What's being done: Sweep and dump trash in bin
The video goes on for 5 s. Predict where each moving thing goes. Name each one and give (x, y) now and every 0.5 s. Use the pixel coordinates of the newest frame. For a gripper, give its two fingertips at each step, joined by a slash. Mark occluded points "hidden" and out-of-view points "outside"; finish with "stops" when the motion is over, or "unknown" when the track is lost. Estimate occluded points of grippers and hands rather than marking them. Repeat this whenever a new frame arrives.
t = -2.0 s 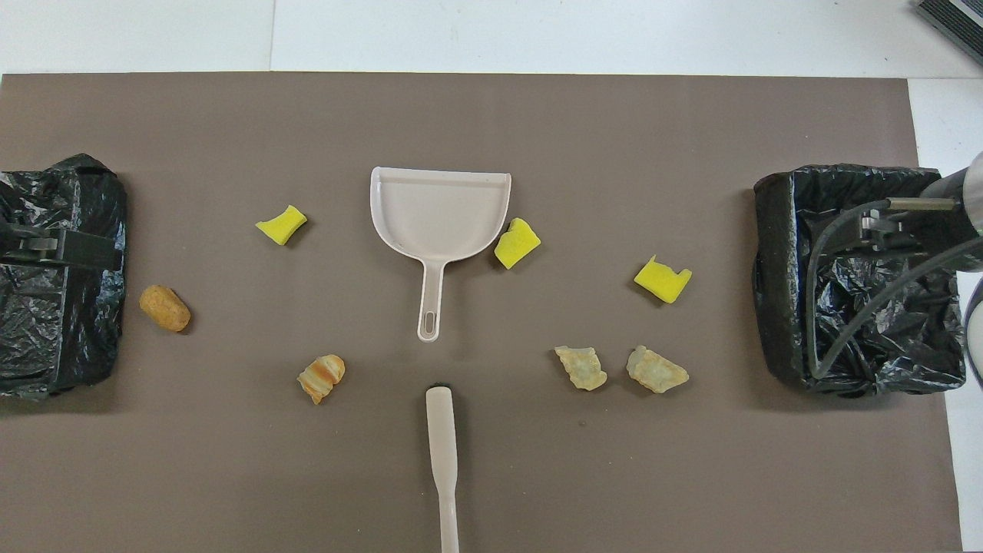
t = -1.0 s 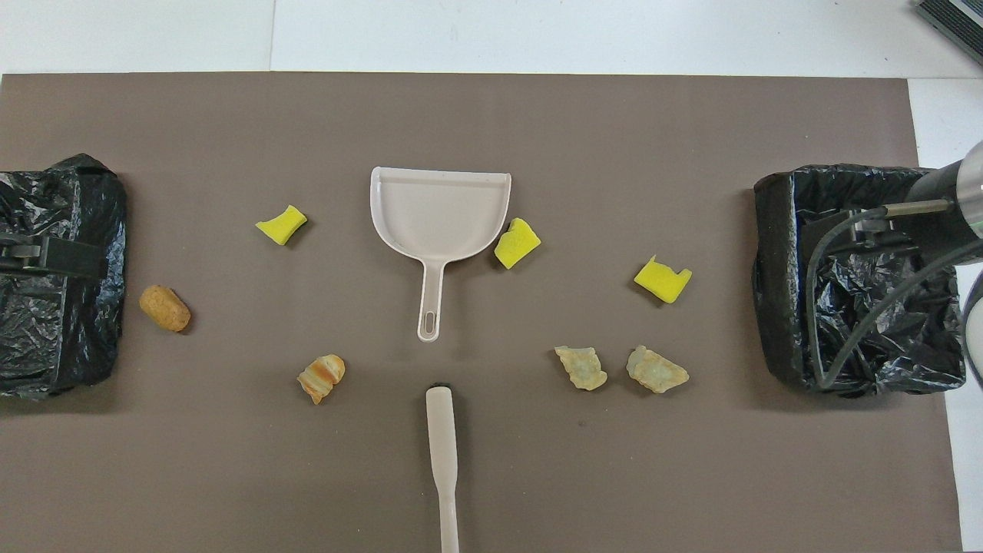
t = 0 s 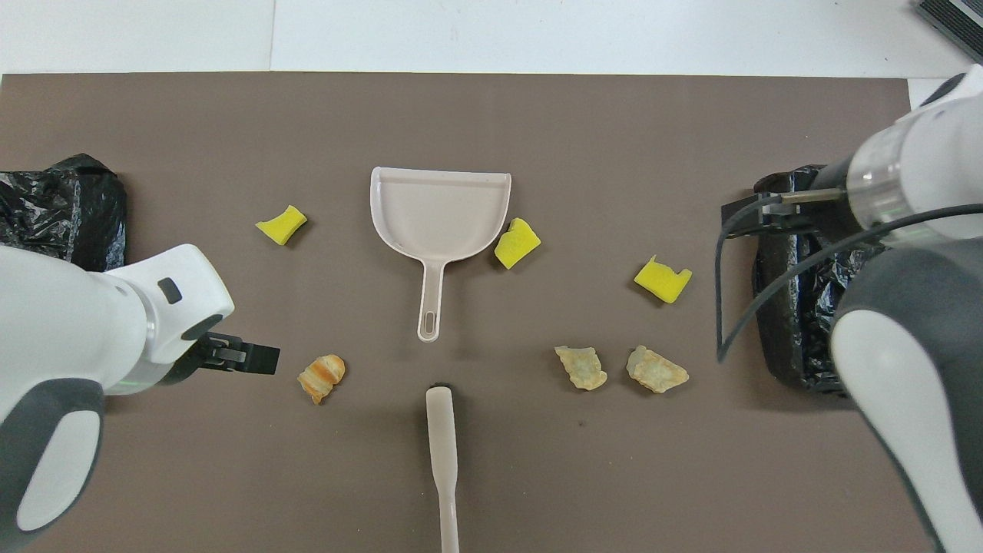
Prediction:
beige dustpan: (439, 227) (439, 227) (439, 227) (439, 227) (439, 227) (439, 227) (435, 225) (422, 214) (422, 216) (433, 251) (460, 270)
beige hand brush: (444, 473) (444, 473) (444, 473) (444, 473) (444, 473) (444, 473) (441, 474) (419, 480) (371, 467) (243, 413) (163, 387)
robot's left gripper: (261, 354)/(186, 342) (351, 392)/(286, 376) (445, 439)/(385, 426) (480, 505)/(421, 494) (480, 511)/(428, 505) (474, 516)/(438, 514) (460, 520)/(442, 519) (433, 525)/(416, 526) (372, 508)/(354, 512) (266, 448)/(248, 455) (167, 418)/(148, 425)
robot's right gripper: (818, 225)/(735, 227) (627, 230)/(554, 235) (516, 237)/(449, 238) (465, 271)/(404, 272) (467, 278)/(412, 279) (454, 291)/(423, 293) (446, 289)/(427, 290) (457, 286)/(438, 291) (492, 270)/(478, 283) (519, 268)/(512, 286) (545, 256)/(545, 275)

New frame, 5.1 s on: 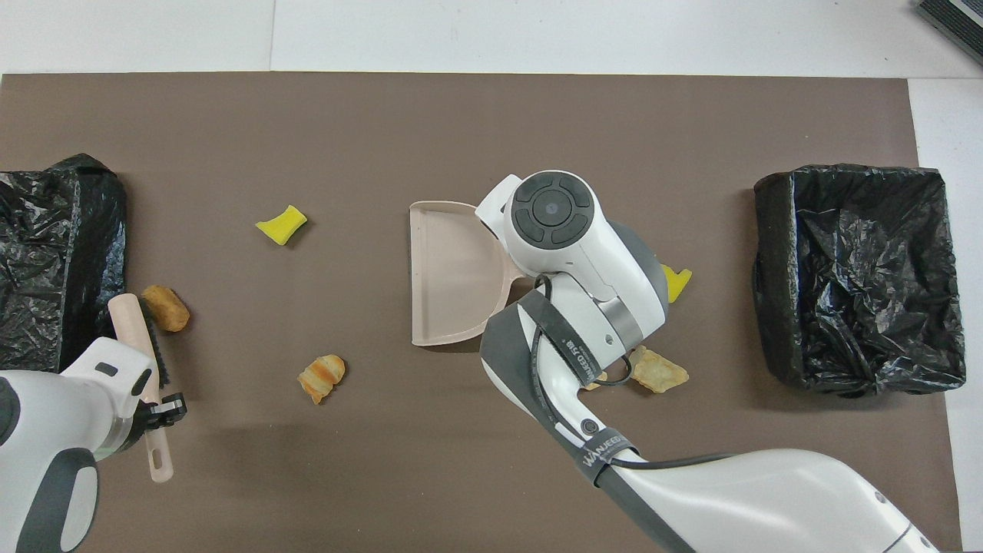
beige hand brush: (141, 381) (143, 353) (167, 328) (212, 289) (241, 257) (259, 262) (360, 291) (409, 317) (379, 342) (288, 440) (319, 412)
brown nugget: (164, 307) (176, 301) (198, 292) (247, 273) (285, 258) (311, 266) (397, 287) (453, 296) (451, 296) (444, 293) (442, 296)
striped orange croissant piece: (321, 376) (321, 376) (321, 376) (321, 376) (321, 376) (321, 376) (321, 376) hidden hidden (321, 376) (343, 351)
yellow sponge wedge: (281, 226) (281, 226) (281, 226) (290, 218) (298, 212) (322, 222) (401, 248) (453, 255) (451, 254) (444, 252) (442, 255)
robot's left gripper: (159, 414)/(141, 421) (160, 387)/(142, 393) (202, 343)/(186, 345) (256, 300)/(241, 300) (233, 291)/(217, 291) (279, 300)/(264, 299) (376, 332)/(362, 331) (430, 350)/(416, 355) (369, 380)/(353, 390) (315, 460)/(300, 473) (358, 418)/(344, 427)

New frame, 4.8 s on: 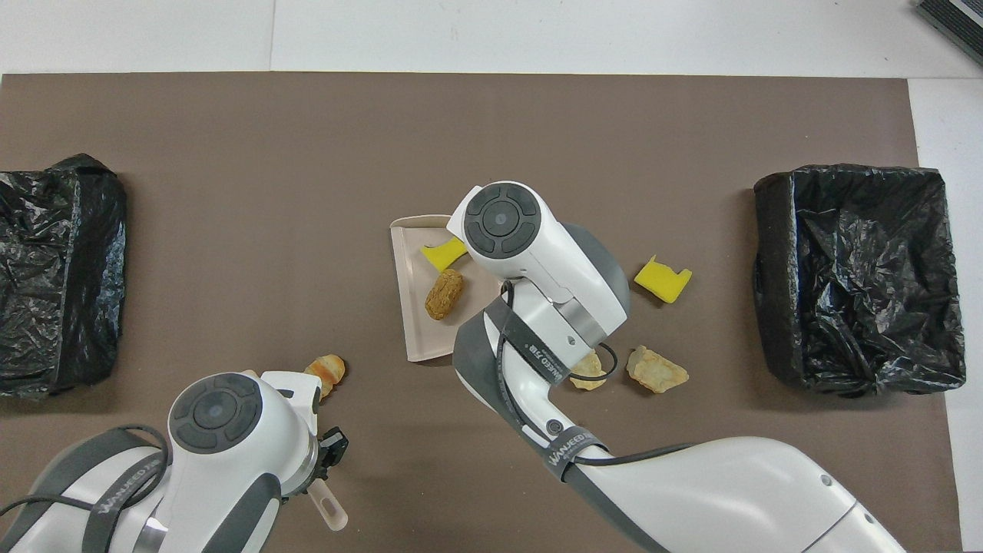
beige dustpan: (456, 284) (453, 289) (453, 289) (476, 263) (538, 240) (627, 237) (767, 238) (879, 247) (906, 273) (903, 288) (906, 289)
beige hand brush: (295, 452) (349, 363) (395, 338) (354, 309) (356, 316) (396, 376) (432, 437) (439, 445) stops
brown nugget: (444, 293) (439, 299) (452, 305) (476, 280) (540, 260) (630, 259) (769, 262) (883, 271) (919, 292) (920, 302) (921, 303)
striped orange croissant piece: (321, 376) (370, 320) (427, 292) (450, 264) (510, 241) (597, 240) (733, 241) (843, 250) (877, 275) (877, 290) (881, 292)
yellow sponge wedge: (444, 252) (439, 258) (442, 257) (468, 226) (532, 199) (618, 196) (756, 198) (869, 208) (898, 233) (889, 246) (888, 248)
robot's left gripper: (331, 458)/(316, 469) (388, 374)/(374, 382) (411, 367)/(396, 370) (344, 326)/(329, 330) (371, 348)/(356, 351) (437, 448)/(420, 449) (451, 487)/(435, 489) (447, 436)/(389, 446) (335, 355)/(270, 362) (254, 292)/(183, 292) (192, 280)/(120, 283)
robot's right gripper: (532, 257)/(536, 275) (527, 261)/(531, 279) (528, 261)/(531, 279) (542, 248)/(544, 267) (632, 213)/(635, 233) (760, 213)/(764, 234) (944, 225)/(946, 247) outside outside outside outside

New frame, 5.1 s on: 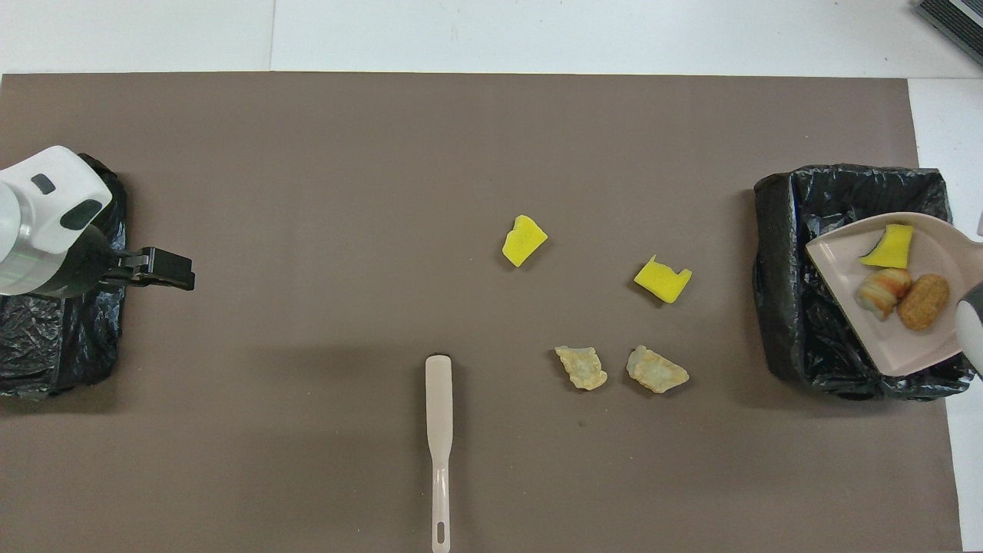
beige dustpan: (908, 289) (910, 286) (939, 291) (953, 287) (934, 285) (923, 281) (902, 265) (771, 205) (646, 150) (542, 132) (452, 183)
brown nugget: (923, 303) (890, 306) (814, 323) stops
striped orange croissant piece: (883, 292) (855, 289) (806, 287) (806, 287) (806, 287) (806, 287) (806, 287) (806, 287) hidden (806, 287) (806, 287)
yellow sponge wedge: (889, 247) (881, 246) (900, 256) (910, 252) (856, 263) (836, 273) hidden (831, 269) hidden (831, 269) (831, 269)
robot's left gripper: (186, 280)/(115, 283) (114, 262)/(35, 271) (53, 252)/outside (74, 247)/outside stops
robot's right gripper: outside outside outside outside outside outside outside (879, 246)/(863, 268) (706, 222)/(685, 234) (575, 213)/(554, 218) (470, 251)/(451, 253)

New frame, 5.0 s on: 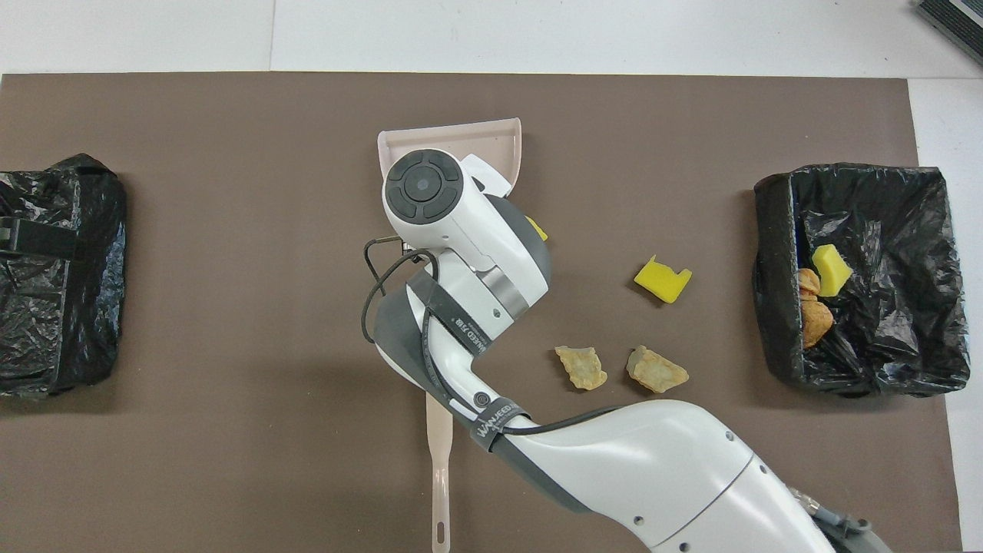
beige dustpan: (452, 183) (438, 195) (435, 204) stops
beige hand brush: (439, 445) (439, 445) (439, 445) (439, 445) (439, 445) (439, 445) (439, 445) (439, 445) (439, 445) (440, 445) (480, 425)
robot's left gripper: (73, 249)/outside (73, 249)/outside (72, 249)/outside (76, 255)/outside (123, 280)/(40, 273) (197, 296)/(120, 281) (187, 246)/(108, 232) (259, 215)/(189, 201) (373, 223)/(312, 208) (455, 273)/(399, 260) (466, 279)/(410, 275)
robot's right gripper: (470, 251)/(451, 253) (444, 264)/(425, 264) (444, 269)/(425, 269) (471, 254)/(422, 254) (497, 242)/(432, 243) (495, 369)/(428, 376) (484, 462)/(420, 470) (480, 490)/(420, 498) (469, 507)/(421, 512) (453, 506)/(437, 507) (468, 488)/(451, 486)

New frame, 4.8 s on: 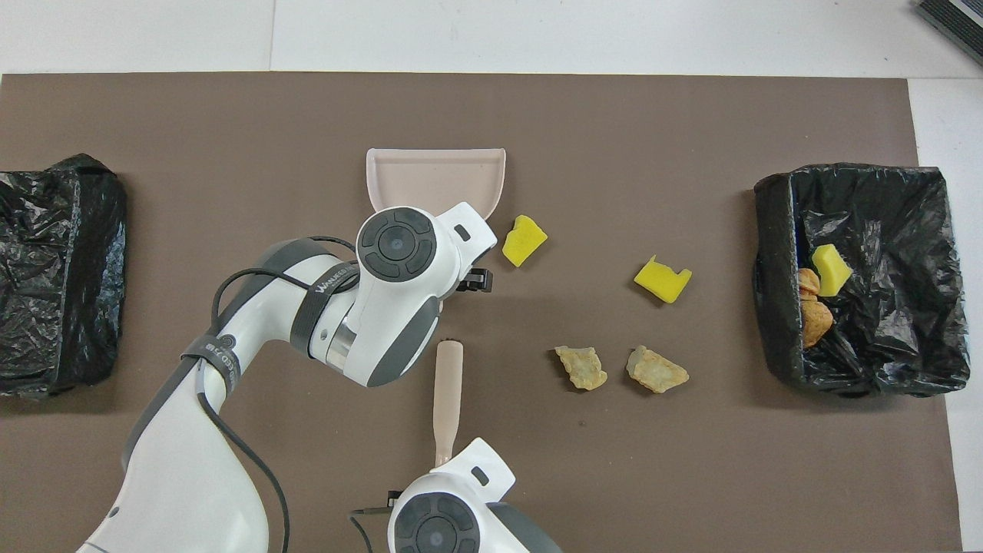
beige dustpan: (435, 206) (435, 206) (435, 206) (423, 195) (385, 162) (355, 172) (353, 222) (392, 280) (424, 320) (439, 338) (442, 343)
beige hand brush: (444, 435) (526, 414) (607, 406) (669, 417) (674, 411) (616, 376) (569, 357) (593, 337) (649, 303) (702, 287) (711, 301)
pale pastry piece: (581, 367) (581, 367) (581, 367) (581, 367) (581, 367) (565, 367) (548, 366) stops
pale pastry piece: (656, 369) (656, 369) (656, 369) (656, 369) (648, 364) (595, 340) (551, 328) (539, 326) stops
robot's left gripper: (471, 281)/(416, 275) (463, 277)/(409, 274) (454, 275)/(413, 272) (439, 270)/(420, 269) (387, 232)/(367, 231) (297, 236)/(280, 224) (266, 258)/(258, 241) (294, 293)/(293, 274) (333, 335)/(333, 315) (356, 363)/(354, 343) (354, 368)/(351, 349)
robot's right gripper: (452, 497)/(436, 497) (504, 476)/(487, 473) (606, 472)/(589, 466) (670, 482)/(653, 473) (649, 470)/(634, 460) (588, 430)/(575, 420) (541, 412)/(526, 404) (590, 409)/(572, 406) (660, 356)/(643, 355) (737, 338)/(720, 341) (744, 354)/(728, 358)

